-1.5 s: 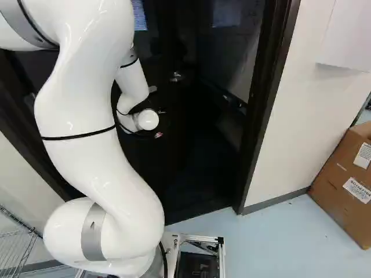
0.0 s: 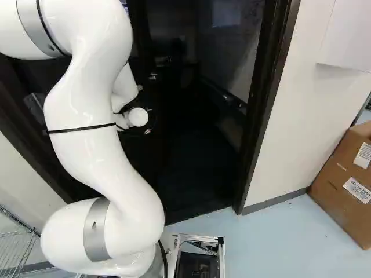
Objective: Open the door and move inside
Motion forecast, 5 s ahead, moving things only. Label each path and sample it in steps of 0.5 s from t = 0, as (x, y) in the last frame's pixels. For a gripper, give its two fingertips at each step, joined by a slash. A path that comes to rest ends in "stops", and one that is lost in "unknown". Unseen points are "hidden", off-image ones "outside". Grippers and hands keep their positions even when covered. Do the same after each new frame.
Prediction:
dark door with metal handle: (103, 93) (99, 92) (95, 91) (90, 91) (89, 91) (87, 90) stops
black robot gripper: (136, 97)/(151, 96) (131, 96)/(145, 95) (127, 96)/(141, 95) (123, 96)/(137, 94) (122, 96)/(135, 95) (121, 97)/(134, 95) (120, 97)/(133, 95) (122, 97)/(134, 95) (127, 96)/(139, 94) (133, 95)/(146, 94) (139, 95)/(153, 94)

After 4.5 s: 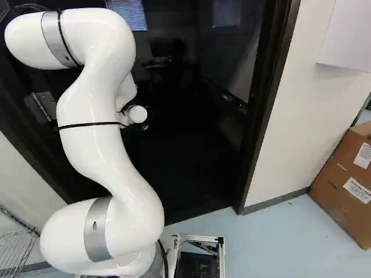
dark door with metal handle: (85, 90) (85, 90) (85, 90) (85, 90) (85, 90) (85, 90) (85, 90) (85, 90) (84, 91) (83, 93) (78, 97)
black robot gripper: (133, 95)/(146, 94) (139, 95)/(153, 94) (145, 97)/(161, 96) (149, 99)/(167, 99) (153, 102)/(172, 102) (157, 105)/(178, 105) (159, 110)/(182, 110) (160, 114)/(186, 114) stops

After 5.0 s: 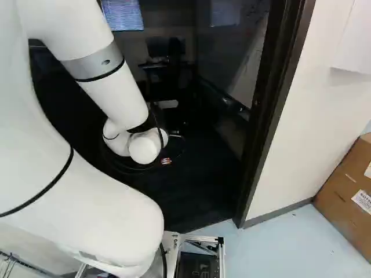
dark door with metal handle: (78, 97) (77, 105) (78, 115) (78, 128) (75, 138) (70, 147) (63, 156) (57, 167) (52, 180) (46, 197) (40, 215)

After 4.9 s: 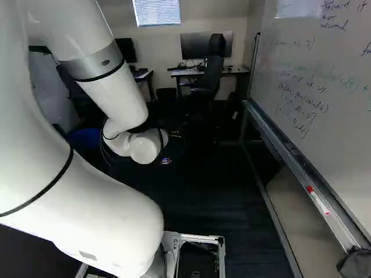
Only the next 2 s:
dark door with metal handle: (42, 211) (36, 229) (33, 238) (32, 241) (31, 244)

